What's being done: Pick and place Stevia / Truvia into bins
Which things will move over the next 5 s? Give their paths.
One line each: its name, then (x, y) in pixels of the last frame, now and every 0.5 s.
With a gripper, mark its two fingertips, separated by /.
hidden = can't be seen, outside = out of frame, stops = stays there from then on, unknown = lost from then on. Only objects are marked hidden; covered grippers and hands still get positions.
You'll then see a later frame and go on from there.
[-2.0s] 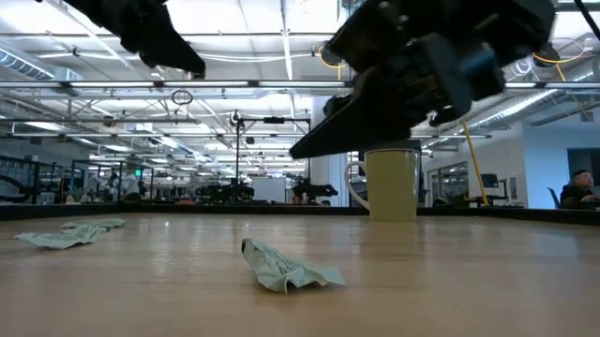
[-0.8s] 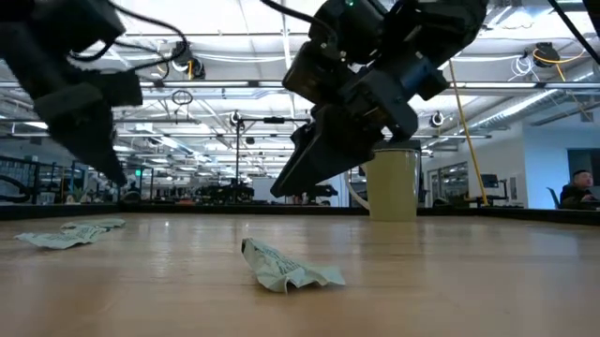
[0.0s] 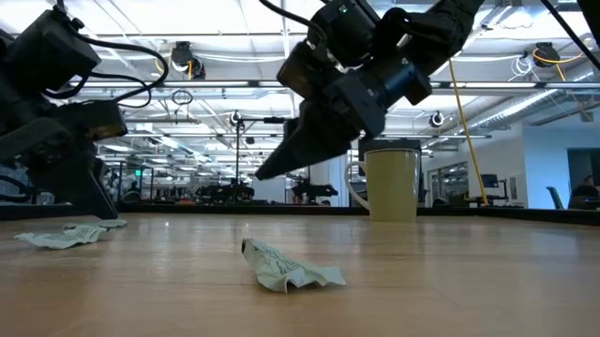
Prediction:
crumpled green sweetener packet: (96, 225) (93, 226) (143, 190) (193, 155) (234, 126) (237, 126) (239, 125) (251, 125) (333, 119) hidden hidden
robot's left gripper: (115, 218)/(111, 218) (107, 224)/(102, 225) (141, 192)/(141, 192) (199, 117)/(199, 117) (251, 113)/(251, 113) stops
robot's right gripper: (262, 174)/(257, 176) (255, 165)/(251, 168) (253, 161)/(250, 166) (226, 107)/(234, 122) (228, 112)/(234, 128) (231, 122)/(234, 129) (234, 127)/(234, 128) (235, 132)/(235, 132) (282, 159)/(282, 159) (528, 57)/(528, 57) outside

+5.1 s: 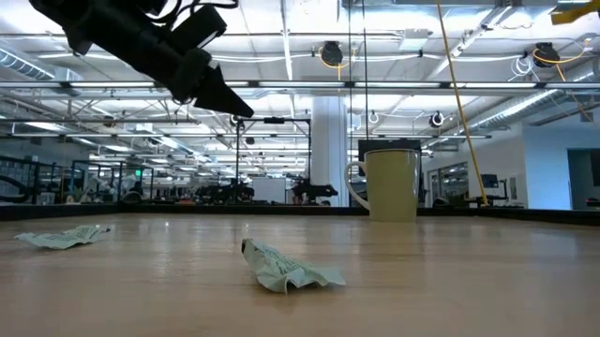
robot's left gripper: (253, 113)/(253, 114) (258, 110)/(259, 110) (260, 107)/(261, 108) (238, 125)/(237, 125) (112, 150)/(108, 149) outside outside outside (261, 81)/(261, 81) (329, 78)/(330, 78) (348, 69)/(349, 69)
robot's right gripper: outside outside outside (485, 93)/(482, 97) (418, 64)/(417, 65) (408, 79)/(406, 80) (407, 81)/(405, 81) (410, 73)/(403, 76) (394, 80)/(388, 91) (377, 101)/(376, 108) (375, 99)/(375, 106)

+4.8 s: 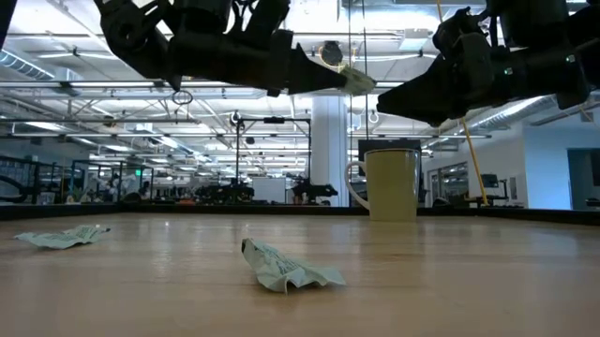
crumpled green sweetener packet: (356, 81) (367, 87) (377, 93) (387, 100) (406, 110) hidden hidden hidden hidden hidden hidden
robot's left gripper: (344, 79)/(344, 79) (367, 73)/(367, 72) (375, 82)/(376, 82) (375, 82)/(376, 82) (347, 80)/(351, 79) (285, 44)/(289, 44) (276, 41)/(280, 40) (276, 43)/(279, 42) (238, 89)/(233, 85) (128, 176)/(104, 166) (111, 209)/(87, 198)
robot's right gripper: (376, 101)/(376, 108) (374, 85)/(373, 94) (374, 95)/(374, 99) (376, 108)/(376, 108) (403, 114)/(403, 114) (578, 106)/(578, 106) outside outside outside (447, 102)/(441, 105) (422, 110)/(418, 111)

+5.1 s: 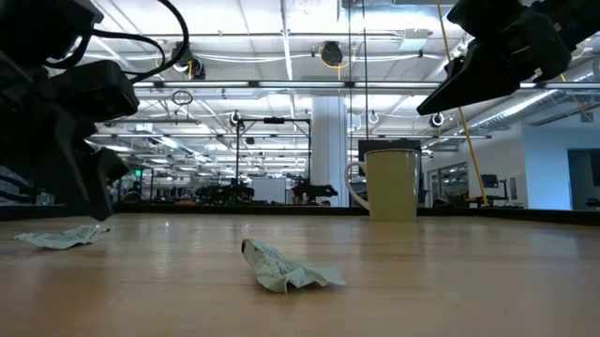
crumpled green sweetener packet: (63, 238) (63, 238) (81, 222) (169, 167) (324, 92) (369, 88) (372, 93) (381, 93) (388, 100) (423, 116) (478, 103)
robot's left gripper: (105, 216)/(80, 206) (112, 228)/(90, 216) (88, 244)/(77, 240) (219, 153)/(218, 153) (336, 83)/(336, 84) (371, 80)/(371, 81) (371, 83)/(372, 83) (381, 69)/(381, 69) (372, 68)/(373, 68) (274, 39)/(275, 42) (192, 66)/(188, 65)
robot's right gripper: (422, 109)/(418, 111) (422, 109)/(418, 111) (422, 109)/(418, 111) (419, 108)/(416, 110) (379, 97)/(381, 108) (381, 88)/(381, 113) (382, 77)/(380, 102) (380, 85)/(379, 99) (379, 98)/(379, 98) (418, 112)/(418, 112) (506, 106)/(506, 106)

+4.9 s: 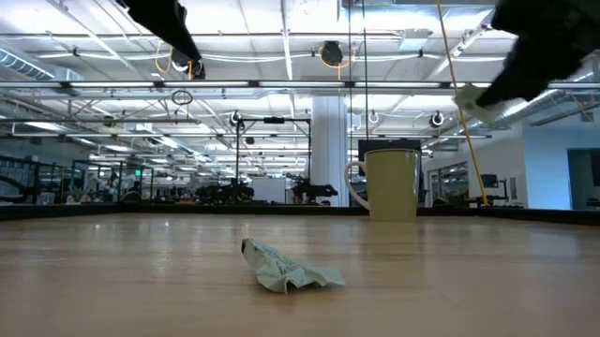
robot's left gripper: (201, 60)/(198, 59) (206, 55)/(204, 52) (226, 35)/(226, 31) (234, 25)/(235, 19) stops
robot's right gripper: (477, 100)/(477, 100) outside outside outside outside outside outside (552, 120)/(536, 131) (465, 63)/(450, 76) (413, 48)/(399, 57) (377, 98)/(356, 107)

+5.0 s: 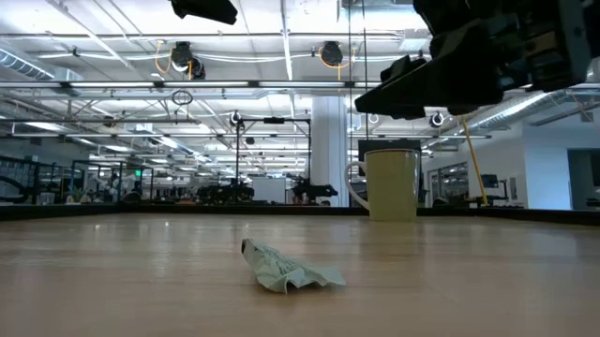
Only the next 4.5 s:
crumpled green sweetener packet: (288, 268) (288, 268) (288, 268) (293, 269) (300, 272) (306, 273) (306, 273) (313, 275) (320, 271) (322, 270)
robot's left gripper: (236, 22)/(237, 16) (240, 19)/(241, 8) (204, 149)/(203, 141) (249, 147)/(228, 142) (259, 239)/(223, 248) (260, 232)/(224, 251) (282, 212)/(243, 235) (298, 247)/(258, 272) (324, 227)/(323, 229) (325, 98)/(320, 92)
robot's right gripper: (377, 98)/(356, 107) (374, 81)/(355, 89) (376, 118)/(361, 118) (372, 124)/(357, 121) (372, 125)/(359, 123) (369, 118)/(356, 117) (369, 119)/(356, 117) (369, 118)/(356, 117) (370, 120)/(357, 119) (373, 127)/(360, 126)

